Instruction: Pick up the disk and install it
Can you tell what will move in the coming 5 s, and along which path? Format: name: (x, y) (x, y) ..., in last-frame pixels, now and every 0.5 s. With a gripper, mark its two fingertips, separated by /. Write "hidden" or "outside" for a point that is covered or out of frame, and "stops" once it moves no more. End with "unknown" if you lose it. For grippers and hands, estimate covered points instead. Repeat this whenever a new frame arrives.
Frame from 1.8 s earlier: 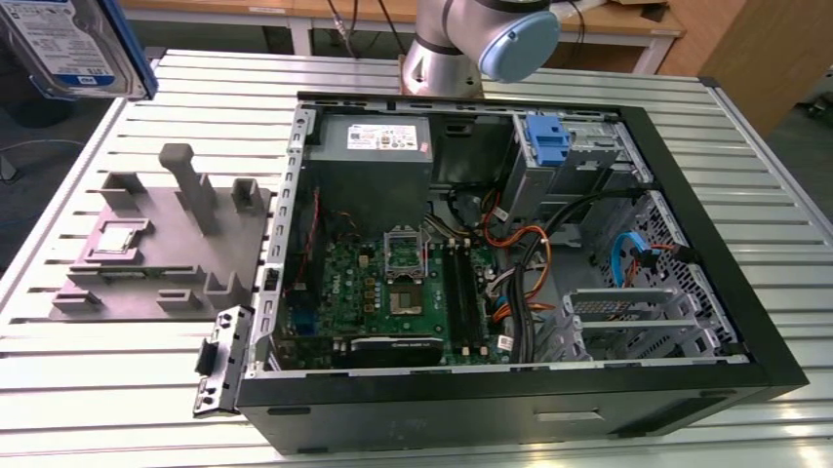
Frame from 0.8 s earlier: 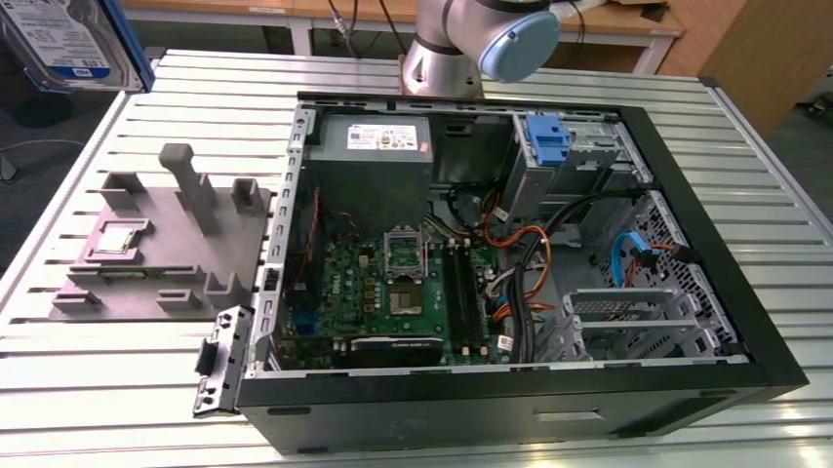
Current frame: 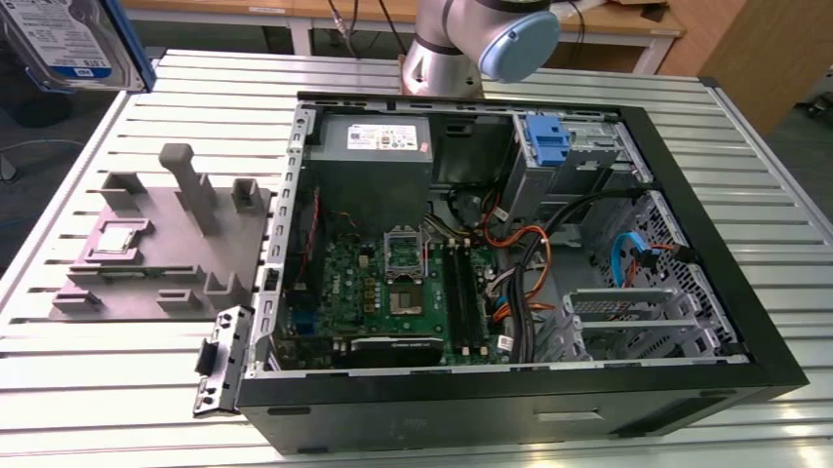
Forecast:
hard disk in blue caddy: (61, 21) (64, 21) (69, 21) (76, 22) (85, 22) (95, 22) (106, 23) (116, 23) (126, 23) (140, 24) (153, 25)

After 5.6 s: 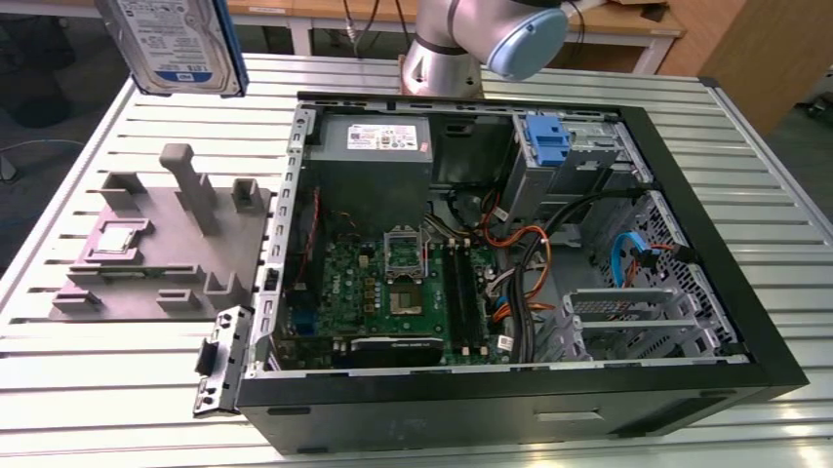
hard disk in blue caddy: (165, 25) (176, 25) (186, 26) (197, 26) (206, 26) (217, 27) (230, 27) (243, 28) (258, 29) (276, 29) (292, 29)

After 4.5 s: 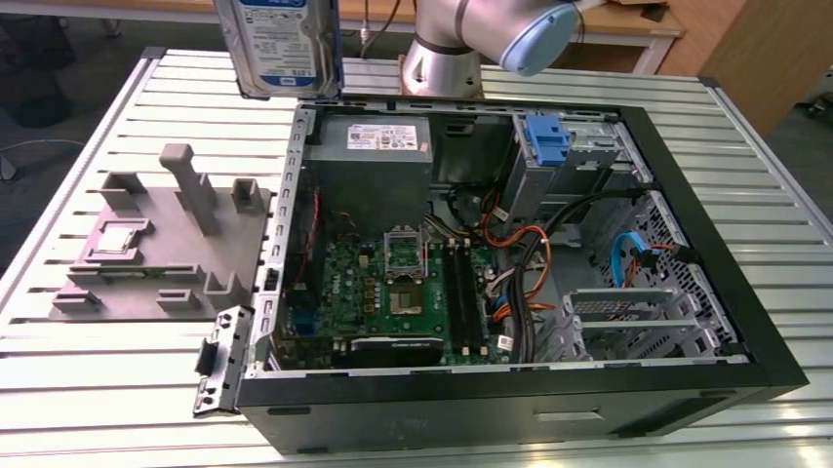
hard disk in blue caddy: (276, 29) (292, 29) (308, 30) (318, 32) (323, 34) (324, 35) (328, 37) (335, 37) (342, 38) (349, 38) (356, 39)
gripper: outside outside outside outside outside outside outside outside outside outside/(340, 0) outside/(356, 1)

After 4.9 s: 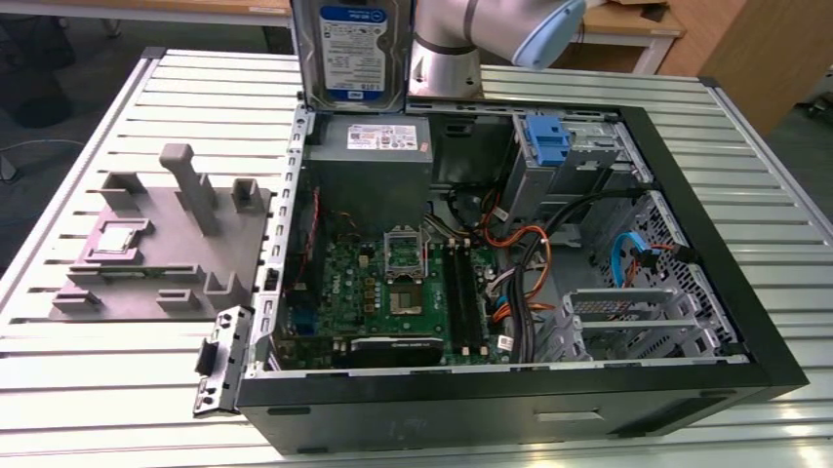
hard disk in blue caddy: (354, 39) (366, 40) (379, 41) (391, 42) (396, 44) (396, 46) (397, 50) (398, 55) (399, 60) (400, 65) (401, 71)
gripper: outside/(353, 1) outside/(367, 2) outside/(382, 4) outside/(395, 5) outside/(397, 6) outside/(398, 10) outside/(398, 14) (398, 3)/(398, 19) (398, 9)/(399, 25) (399, 14)/(399, 31) (399, 20)/(399, 37)

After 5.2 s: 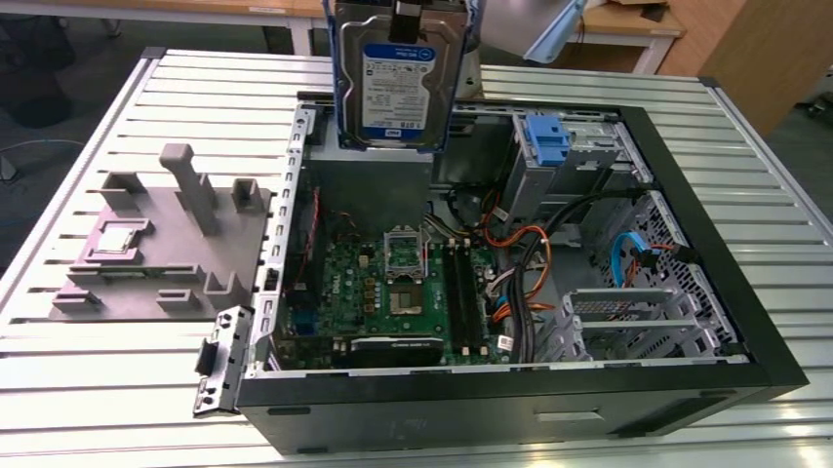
hard disk in blue caddy: (401, 73) (402, 79) (403, 85) (405, 91) (414, 93) (423, 95) (435, 96) (450, 99) (464, 101) (479, 103) (481, 104)
gripper: (399, 22)/(399, 40) (399, 29)/(400, 47) (400, 35)/(400, 54) (404, 39)/(404, 58) (412, 41)/(413, 61) (424, 44)/(425, 63) (437, 46)/(438, 65) (450, 48)/(453, 68) (464, 50)/(467, 70) (480, 52)/(483, 71) (487, 53)/(491, 72)

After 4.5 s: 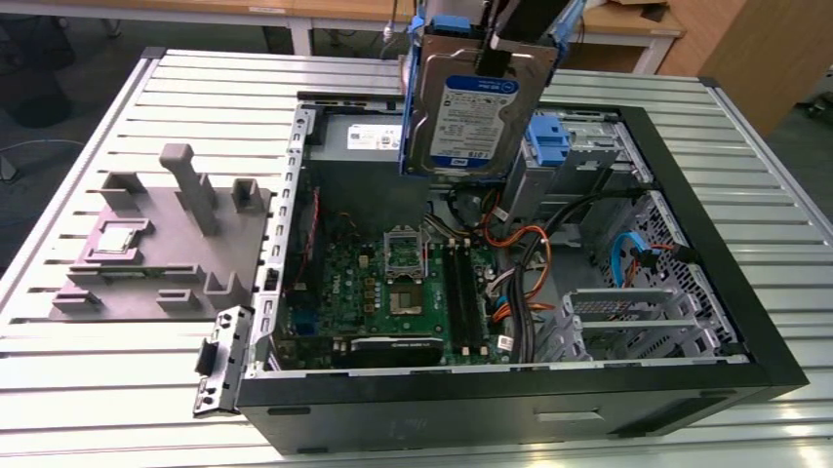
hard disk in blue caddy: (479, 103) (481, 104) (484, 105) (487, 106) (488, 108) (489, 109) (489, 111) (491, 113) (491, 115) stops
gripper: (480, 52)/(483, 71) (487, 53)/(491, 72) (487, 53)/(491, 72) (488, 54)/(492, 74) (489, 58)/(493, 77) (489, 59)/(493, 79) (490, 61)/(494, 81) (490, 62)/(494, 83) (491, 65)/(495, 86) (492, 68)/(496, 89) (492, 71)/(497, 92)

